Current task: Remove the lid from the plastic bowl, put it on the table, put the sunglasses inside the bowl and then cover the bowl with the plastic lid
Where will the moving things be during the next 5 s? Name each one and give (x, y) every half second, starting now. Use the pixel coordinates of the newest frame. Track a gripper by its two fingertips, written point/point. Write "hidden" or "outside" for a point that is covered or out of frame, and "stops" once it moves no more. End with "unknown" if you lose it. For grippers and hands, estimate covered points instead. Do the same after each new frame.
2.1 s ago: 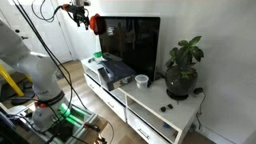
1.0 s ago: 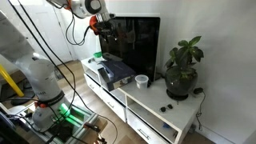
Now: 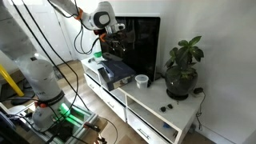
gripper: (125, 53)/(117, 52) (134, 70)/(126, 69) (138, 76)/(130, 73) (141, 76)/(134, 74) (141, 81)/(136, 77) (139, 82)/(137, 78) (140, 82)/(139, 78) (140, 82)/(139, 80) (140, 81)/(140, 81) (141, 80)/(141, 80) (142, 76)/(142, 76)

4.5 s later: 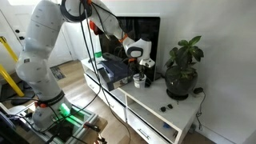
clear plastic lid: (140, 77) (144, 79) (148, 82) (151, 85) (152, 95) (152, 101) stops
gripper: (141, 80)/(141, 80) (142, 75)/(142, 75) (147, 74)/(147, 73) (153, 87)/(153, 87) (153, 97)/(153, 96) (156, 95)/(154, 92) (158, 90)/(156, 85) (166, 101)/(162, 94) (170, 107)/(166, 100) (169, 107)/(167, 103) (169, 105)/(169, 104)

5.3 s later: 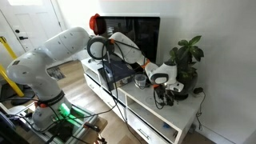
sunglasses: (167, 104) (166, 98) (160, 92) (154, 85) (148, 79) (145, 77) (142, 75) (142, 76) (142, 77) (141, 79) (140, 81)
gripper: (169, 105)/(168, 104) (168, 99)/(168, 99) (159, 86)/(158, 86) (151, 79)/(150, 79) (151, 79)/(150, 79) (147, 77)/(146, 76) (144, 74)/(143, 74) (144, 75)/(143, 75) (143, 77)/(143, 76) (143, 77)/(142, 76) (144, 75)/(140, 74)

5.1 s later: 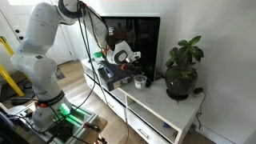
clear plastic lid: (152, 101) (152, 101) (152, 101) (152, 101) (152, 101) (152, 101) (152, 101) (152, 101) (153, 99) (154, 91) (150, 78)
gripper: (144, 75)/(140, 73) (145, 72)/(139, 70) (146, 75)/(139, 73) (151, 89)/(144, 85) (155, 99)/(148, 94) (156, 101)/(149, 95) (157, 109)/(151, 102) (156, 107)/(154, 104) (156, 104)/(156, 104) (159, 97)/(158, 96) (155, 82)/(154, 82)

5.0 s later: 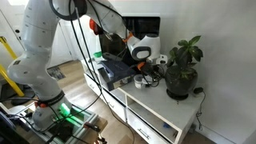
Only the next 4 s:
clear plastic lid: (150, 78) (146, 78) (143, 78) (141, 78) stops
gripper: (155, 82)/(154, 82) (146, 77)/(145, 76) (144, 80)/(143, 80) (145, 81)/(145, 80) (144, 81)/(144, 80) (144, 81)/(144, 81) (144, 81)/(144, 81) (146, 82)/(143, 80) (150, 77)/(144, 72)

